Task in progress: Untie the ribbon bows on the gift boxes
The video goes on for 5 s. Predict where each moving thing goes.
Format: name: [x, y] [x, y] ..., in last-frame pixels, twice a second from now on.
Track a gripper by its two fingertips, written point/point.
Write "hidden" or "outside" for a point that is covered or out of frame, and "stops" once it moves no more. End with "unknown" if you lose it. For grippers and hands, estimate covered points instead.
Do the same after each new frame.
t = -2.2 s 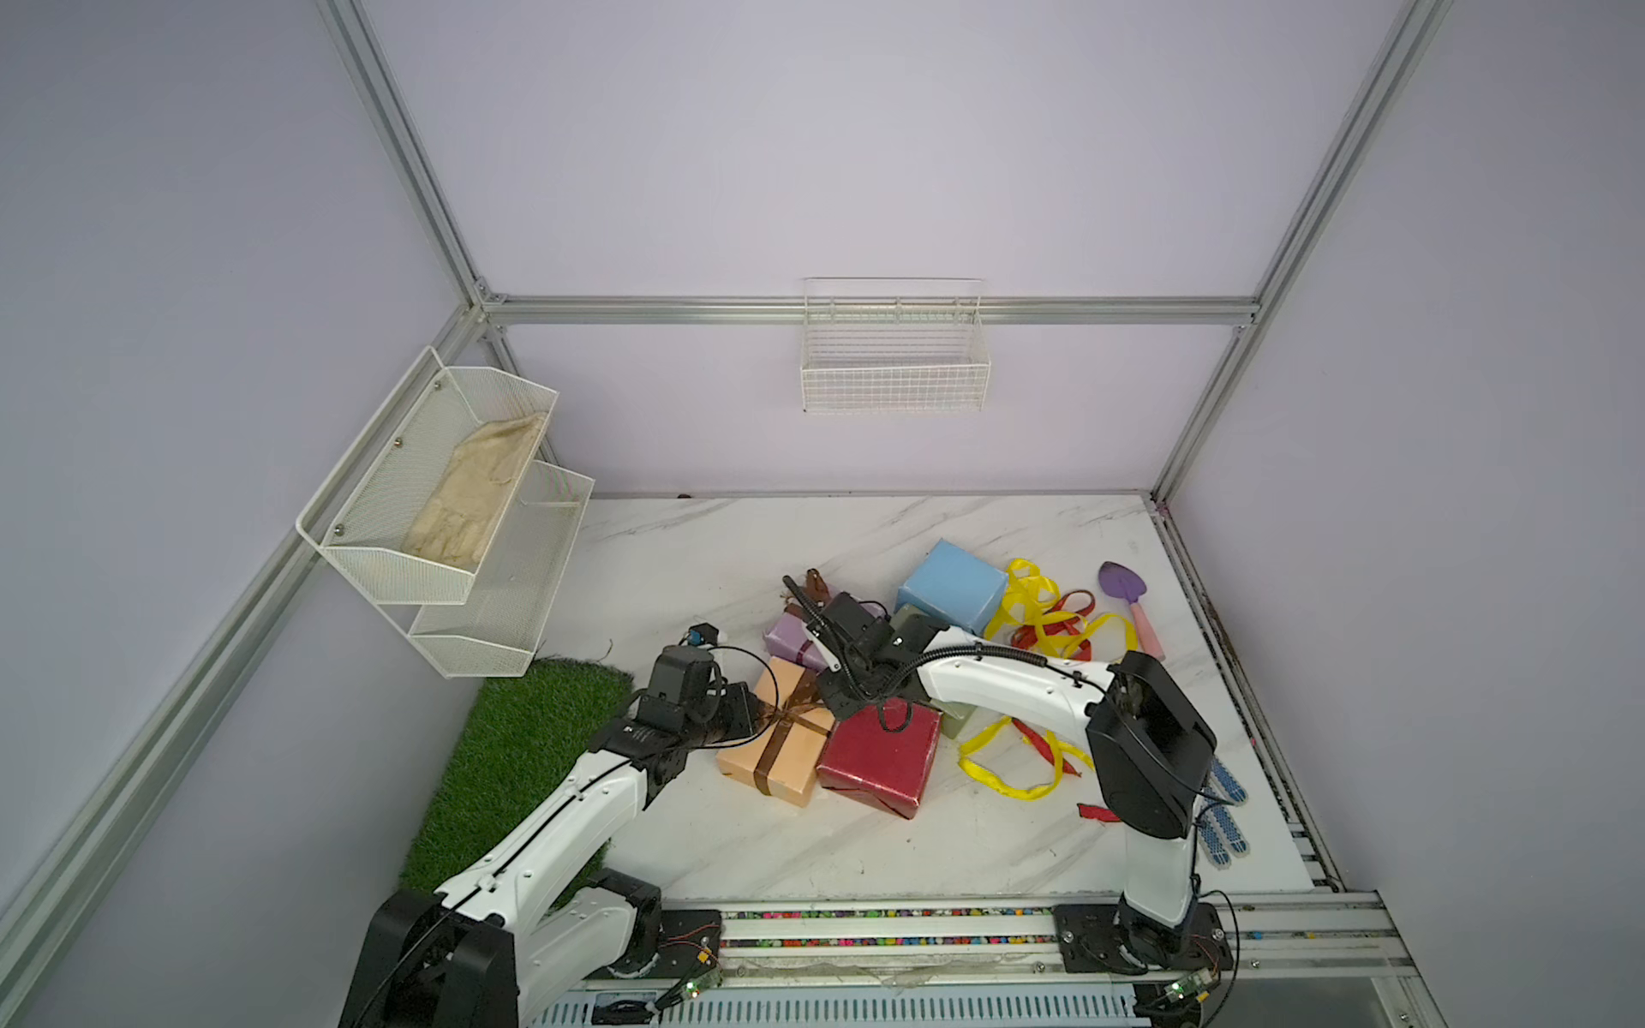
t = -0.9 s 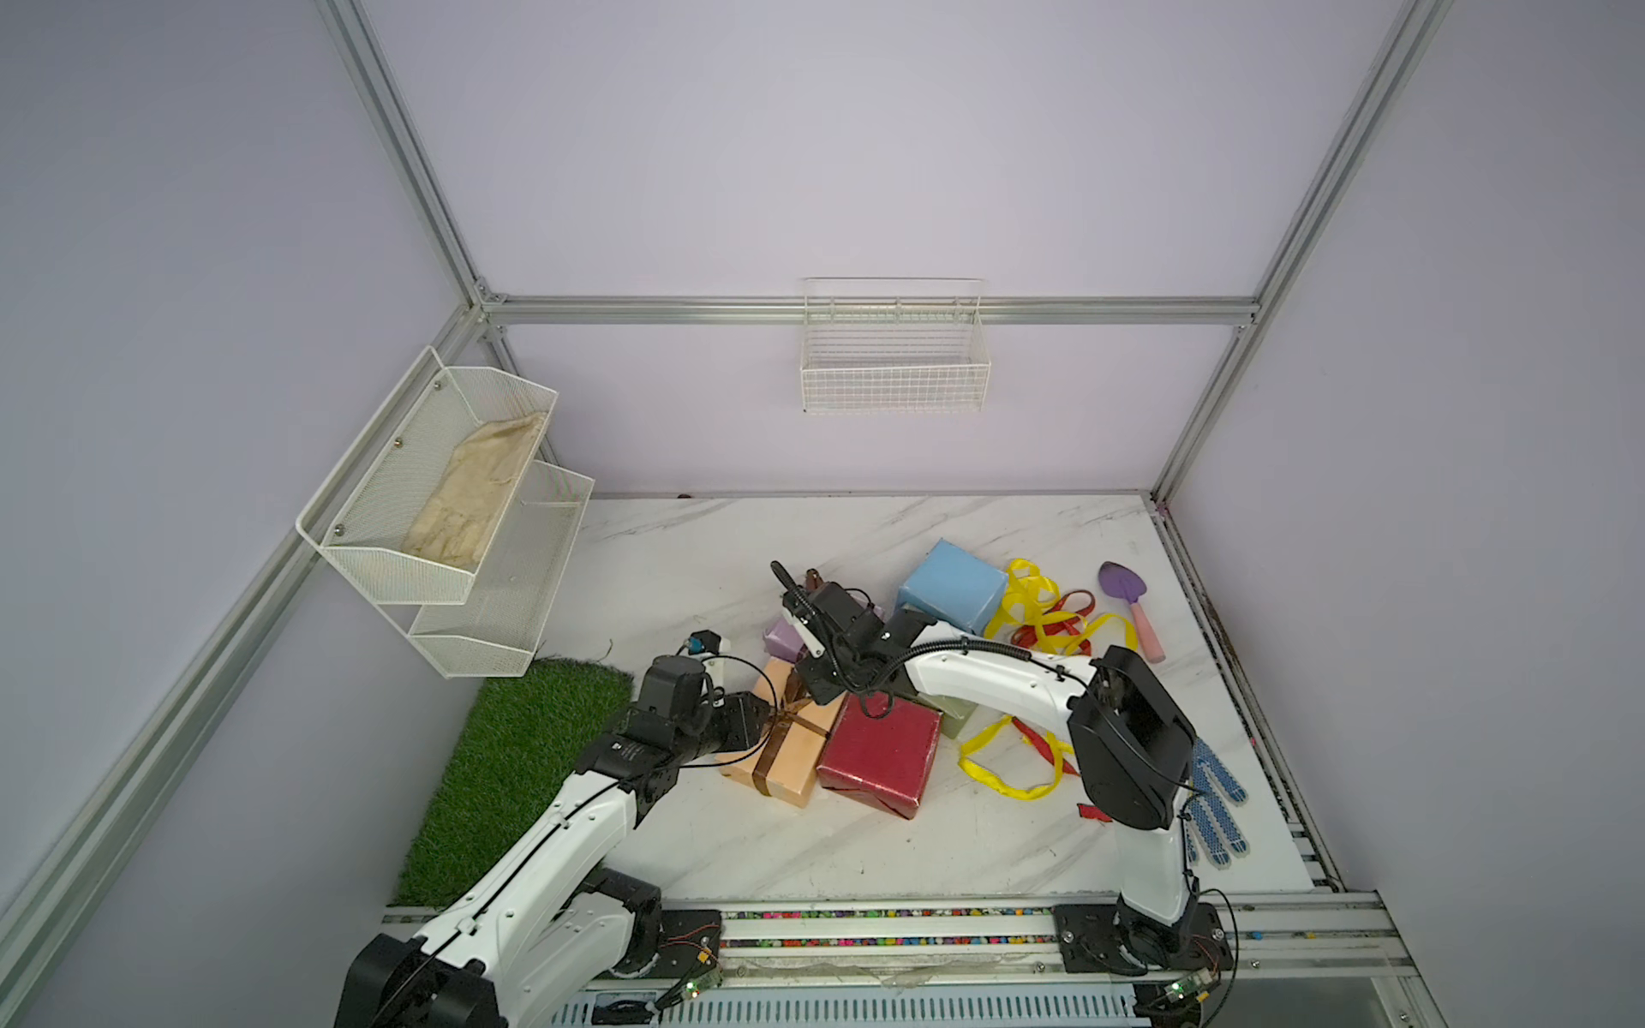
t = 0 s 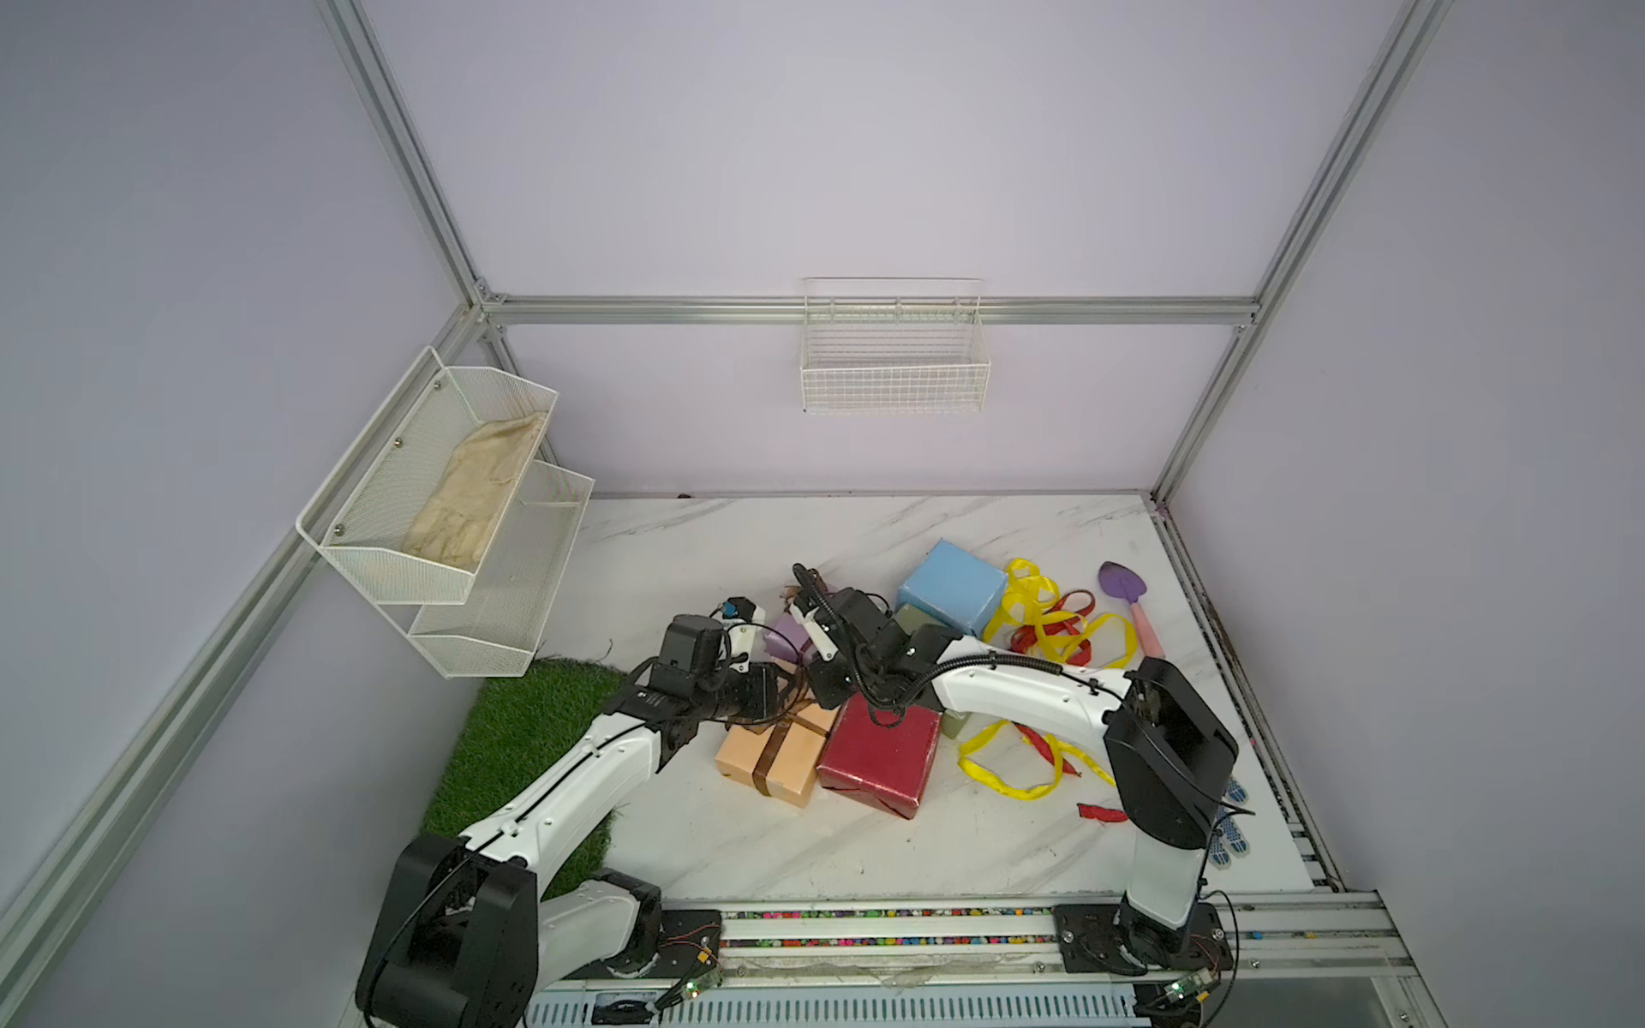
long brown ribbon: [784, 720] [784, 720] [784, 719] [783, 717] [779, 717] [779, 717] [779, 717] [771, 714] [765, 704] stops
robot's left gripper: [774, 680]/[794, 682] [796, 687]/[801, 688] [793, 678]/[793, 678] [792, 674]/[792, 674] [790, 674]/[795, 674] [791, 684]/[797, 684] [793, 680]/[793, 680] [789, 670]/[789, 670] [783, 655]/[783, 655] [745, 605]/[745, 605] [739, 611]/[739, 611]
robot's right gripper: [811, 670]/[811, 670] [813, 668]/[813, 668] [816, 690]/[832, 679] [817, 704]/[834, 690] [796, 724]/[810, 712] [795, 725]/[808, 715] [788, 731]/[800, 721] [785, 721]/[797, 713] stops

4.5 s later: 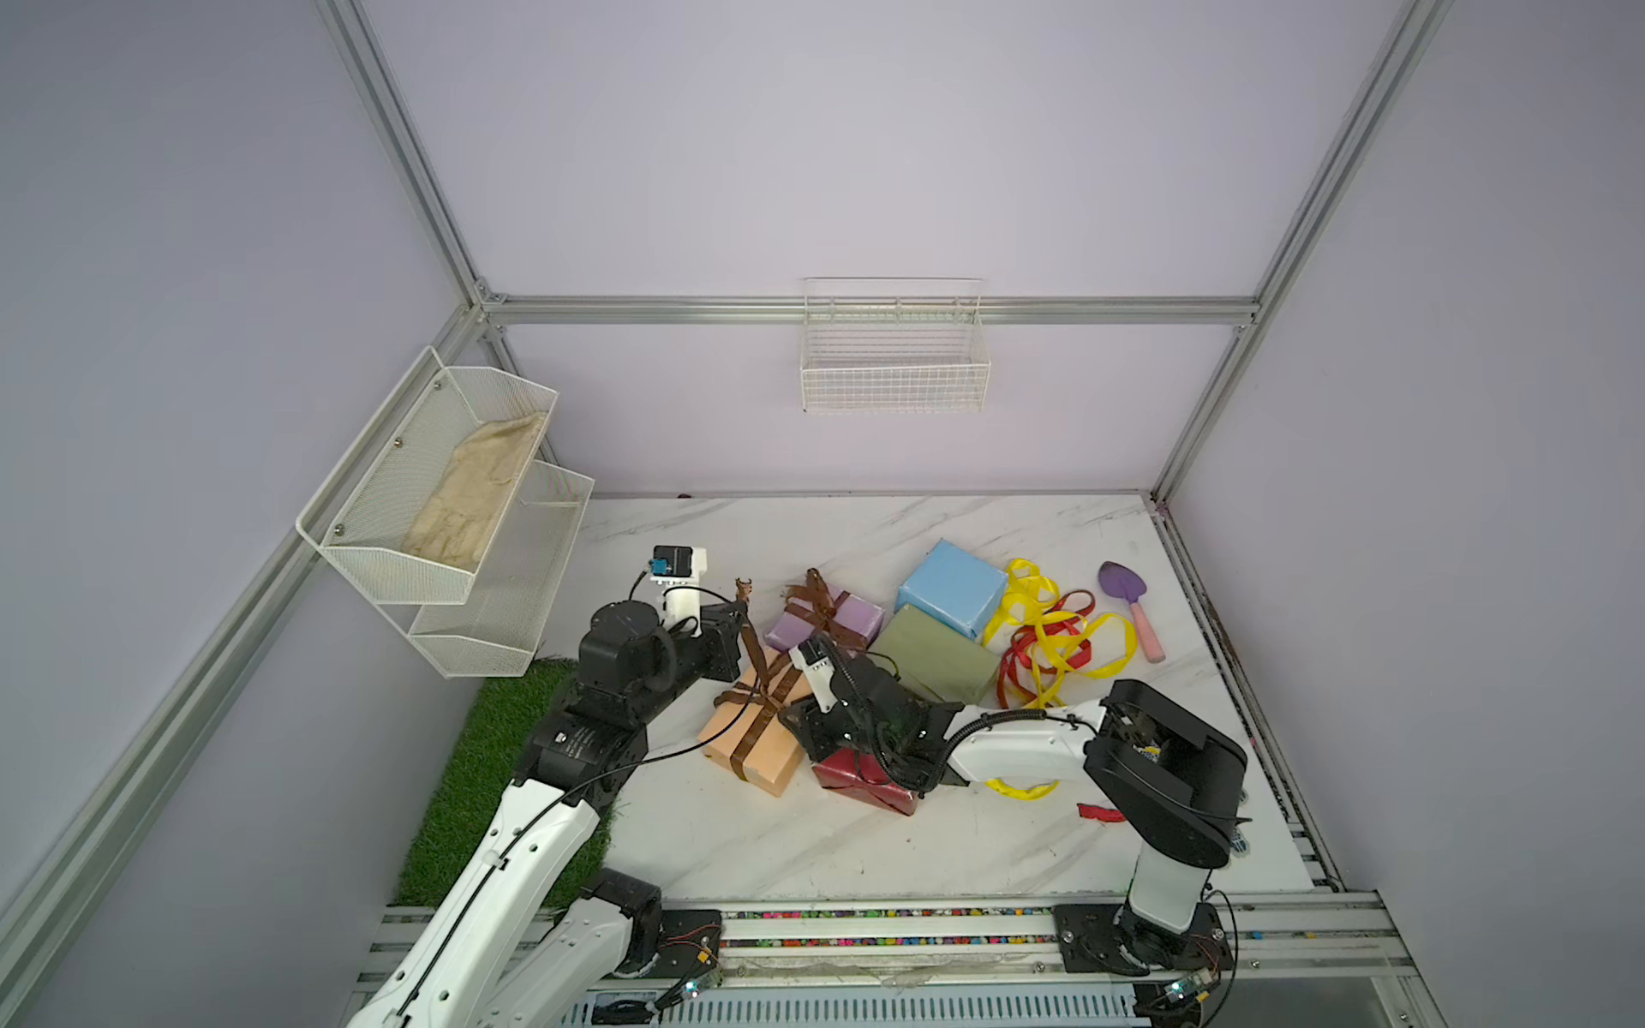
long brown ribbon: [758, 694] [756, 698] [755, 702] [753, 707] [753, 709] [762, 713] [775, 718] [778, 720] stops
robot's left gripper: [745, 605]/[745, 605] [739, 611]/[739, 611] [714, 612]/[717, 612] [707, 617]/[719, 616] [723, 634]/[736, 632] [741, 691]/[742, 691] [743, 706]/[743, 706] [756, 711]/[756, 711] [765, 725]/[765, 725] stops
robot's right gripper: [781, 716]/[794, 708] [782, 716]/[798, 705] [768, 718]/[782, 705] [773, 716]/[773, 715] [788, 705]/[788, 705] [801, 716]/[801, 716] [826, 721]/[826, 721] [823, 734]/[846, 707] [808, 700]/[821, 679] [811, 726]/[819, 712] [837, 714]/[837, 713]

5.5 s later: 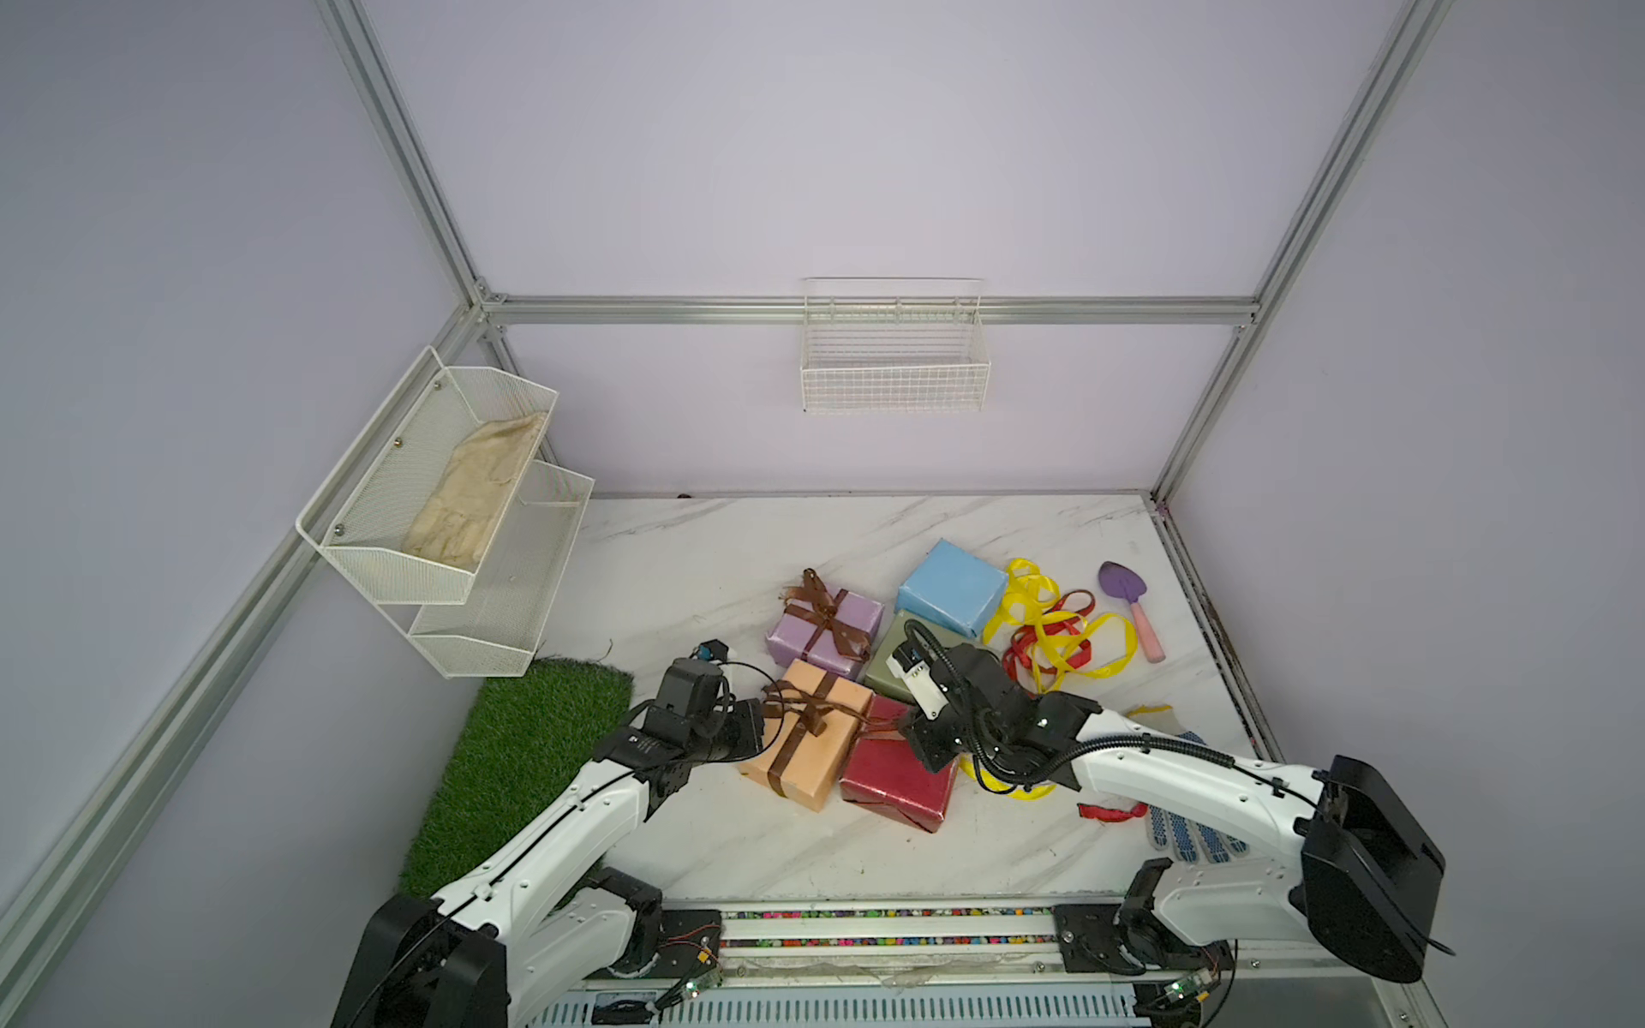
robot's right gripper: [898, 728]/[905, 722] [854, 708]/[873, 689] [834, 729]/[847, 712] [853, 707]/[853, 707] [927, 668]/[927, 668] [909, 687]/[936, 667] [850, 700]/[862, 685] [839, 697]/[851, 680] [840, 695]/[851, 679] [852, 687]/[852, 687] [924, 624]/[924, 623]

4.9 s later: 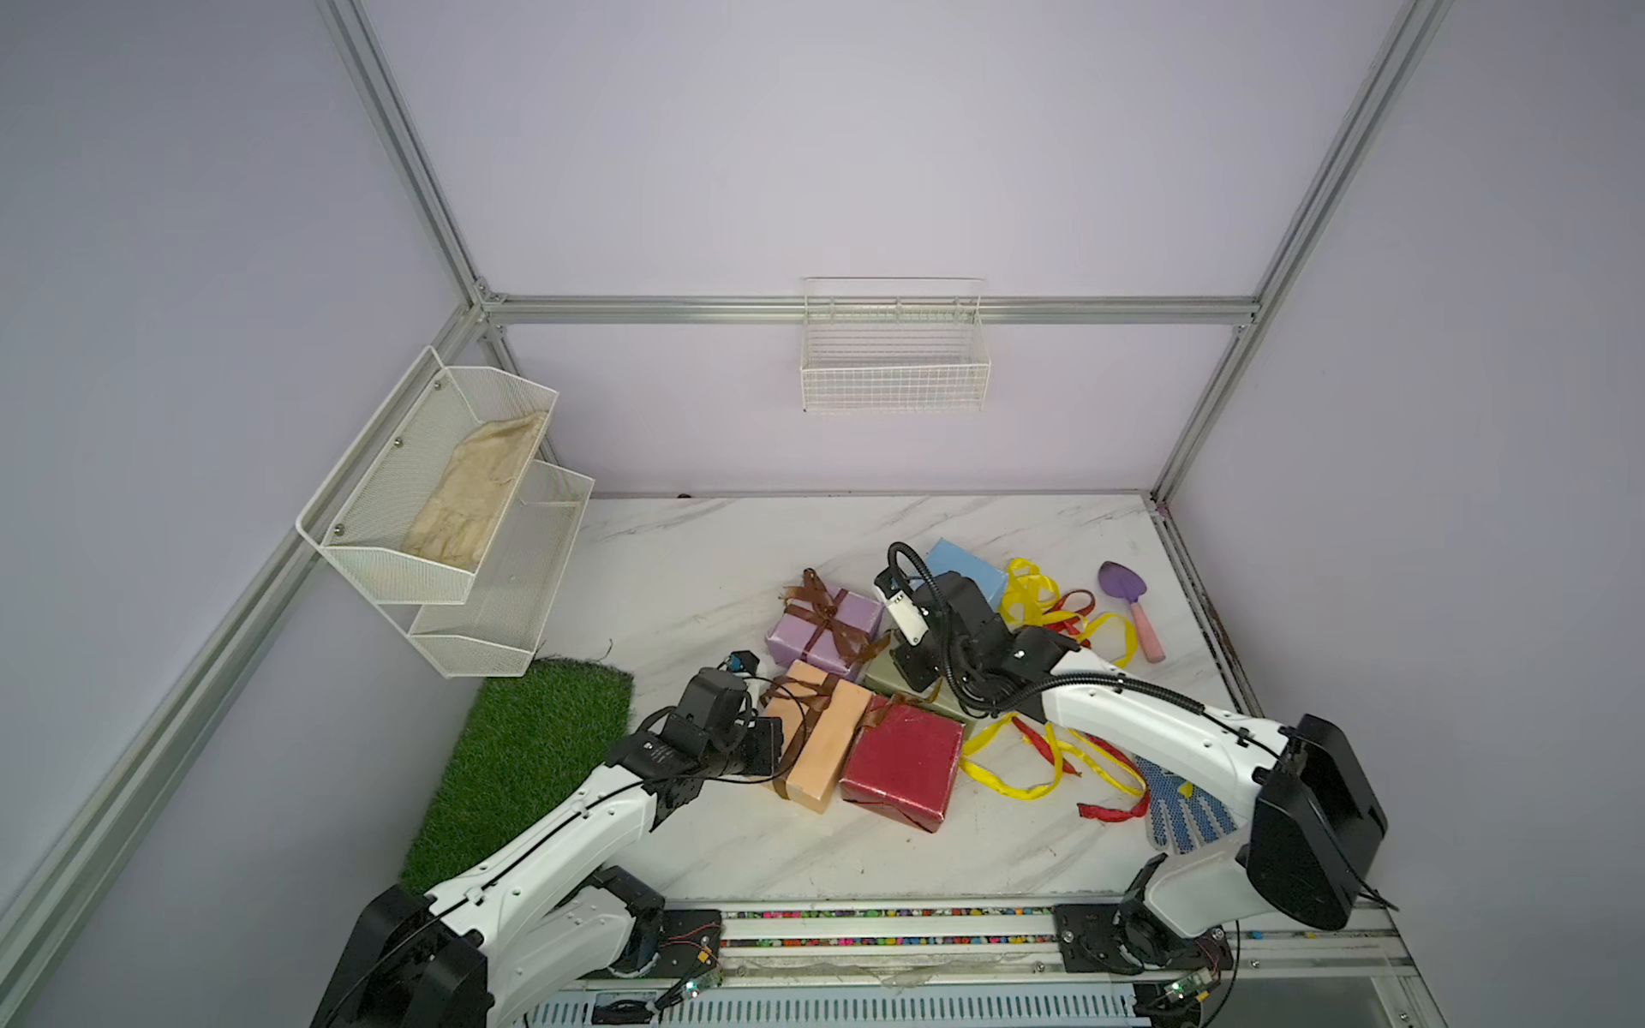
robot's left gripper: [781, 739]/[781, 739] [785, 727]/[789, 727] [796, 720]/[816, 724] [797, 731]/[821, 738] [804, 728]/[815, 732] [811, 727]/[811, 727] [806, 718]/[824, 726] [801, 724]/[820, 732] [812, 720]/[826, 726] [819, 718]/[821, 719] [812, 713]/[812, 713]
robot's right gripper: [897, 635]/[898, 635] [921, 655]/[952, 637] [880, 675]/[913, 654] [862, 699]/[892, 680] stops

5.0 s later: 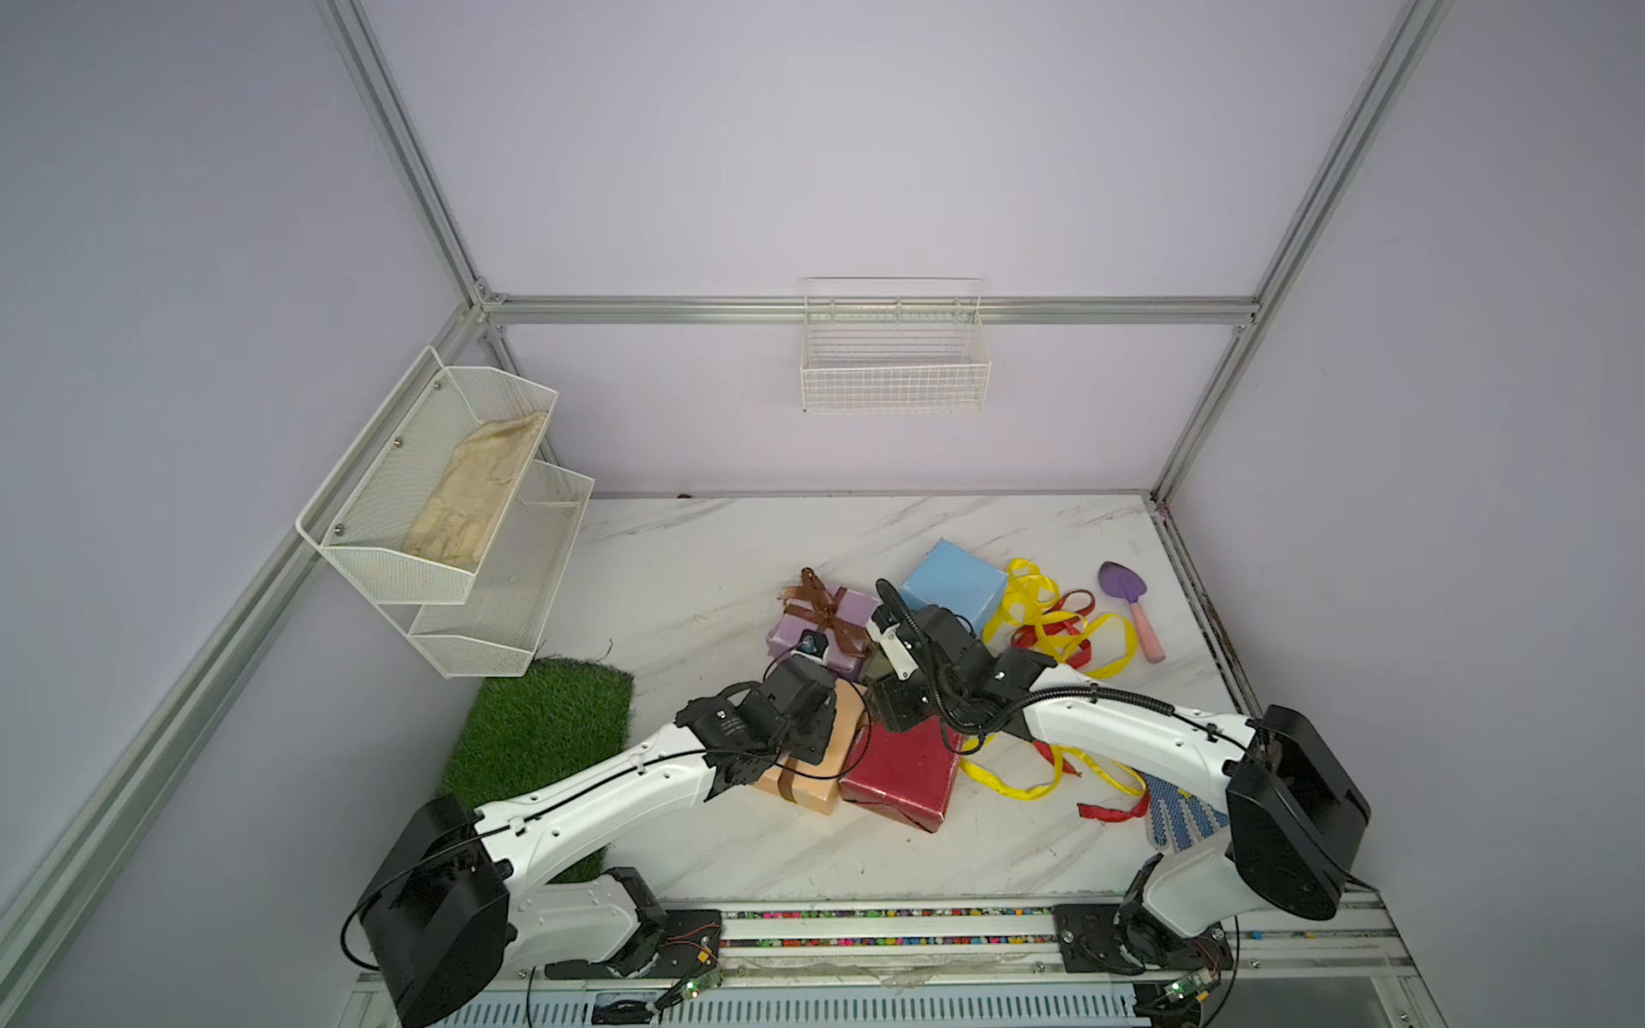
peach gift box: [807, 738] [805, 738] [798, 735] [788, 731] [784, 725] stops
long brown ribbon: [817, 712] [812, 714] [805, 714] [798, 689] [786, 630] [722, 538] [559, 509] [497, 547] [628, 692] [684, 658] [688, 673]
robot's left gripper: [812, 713]/[812, 713] [815, 699]/[816, 699] [812, 688]/[812, 688] [817, 629]/[818, 629] [779, 505]/[779, 505] [676, 369]/[676, 369] [365, 211]/[365, 211] [299, 254]/[299, 254] [626, 410]/[626, 410] [614, 436]/[614, 436] [670, 494]/[670, 494]
robot's right gripper: [864, 702]/[891, 687] [826, 721]/[836, 715] [815, 727]/[820, 724] [811, 720]/[817, 718] [807, 715]/[813, 713] [802, 712]/[807, 710] [801, 711]/[807, 709] [799, 712]/[805, 709] [797, 719]/[806, 715] [806, 707]/[828, 695] [824, 706]/[850, 692]

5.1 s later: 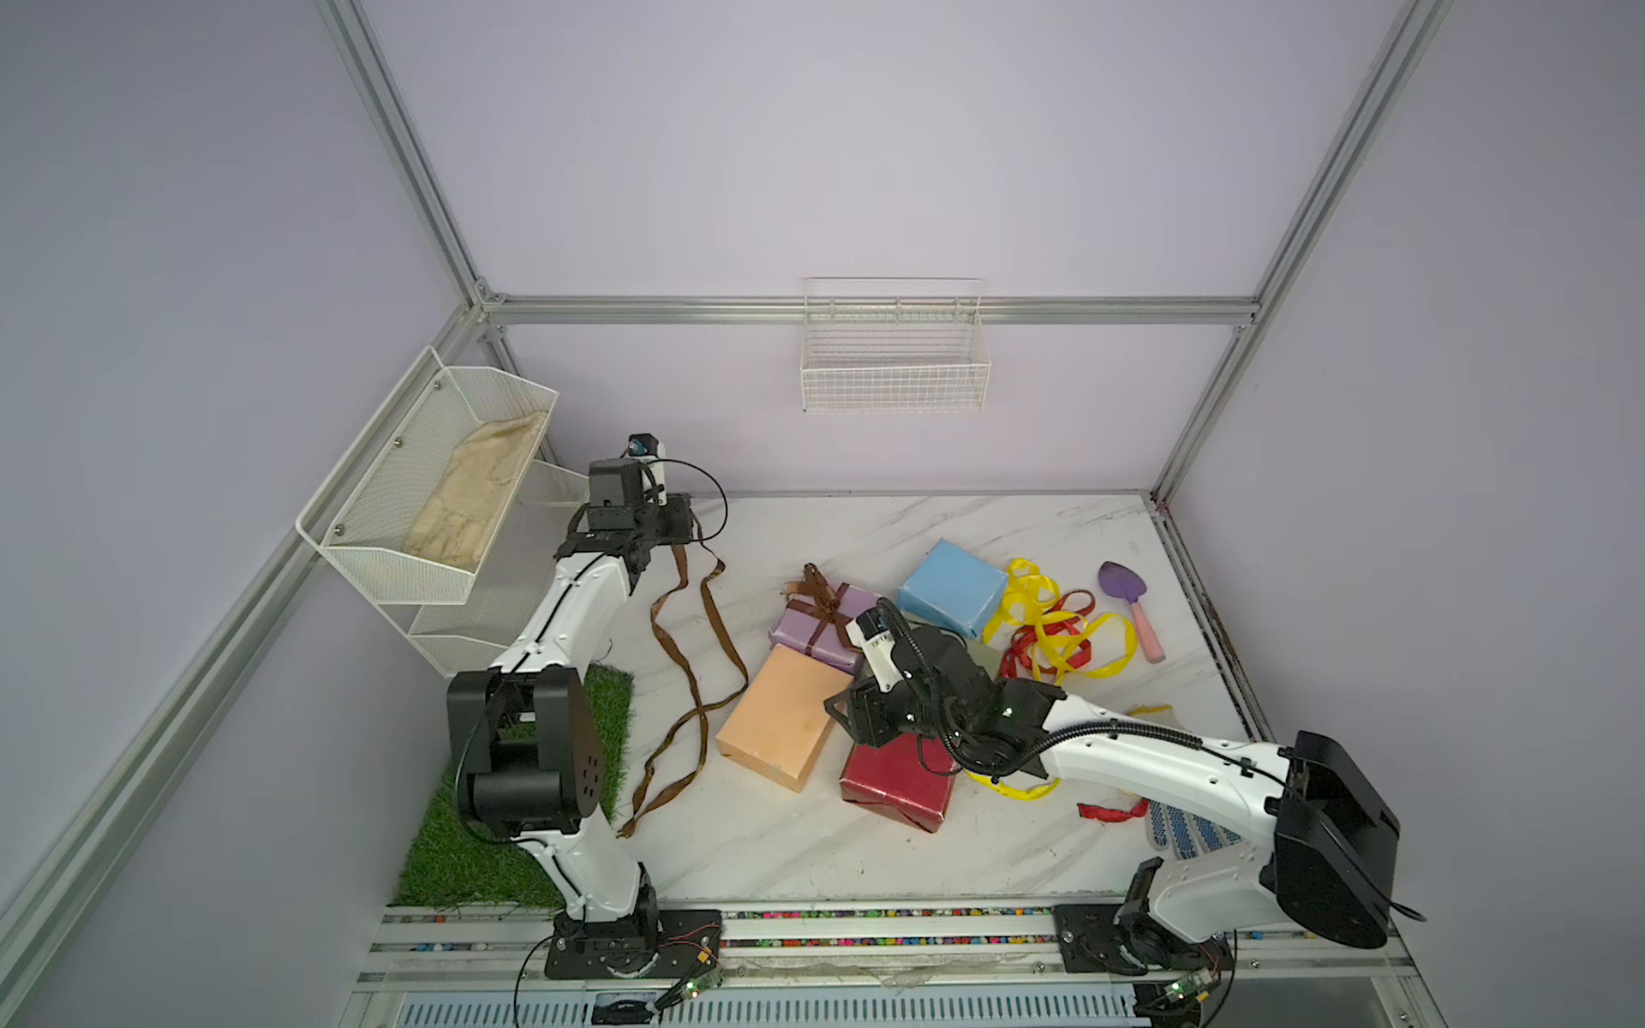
robot's left gripper: [678, 505]/[678, 505] [700, 533]/[709, 532] [706, 540]/[734, 535] [767, 558]/[792, 555] [789, 574]/[811, 573] [802, 576]/[819, 577] [789, 588]/[811, 590] [795, 589]/[806, 590] [793, 568]/[797, 569] [779, 532]/[785, 533] [774, 591]/[805, 591]
robot's right gripper: [826, 706]/[853, 693] [840, 677]/[865, 667] [850, 639]/[873, 632] [867, 612]/[885, 609] [864, 604]/[879, 602] stops

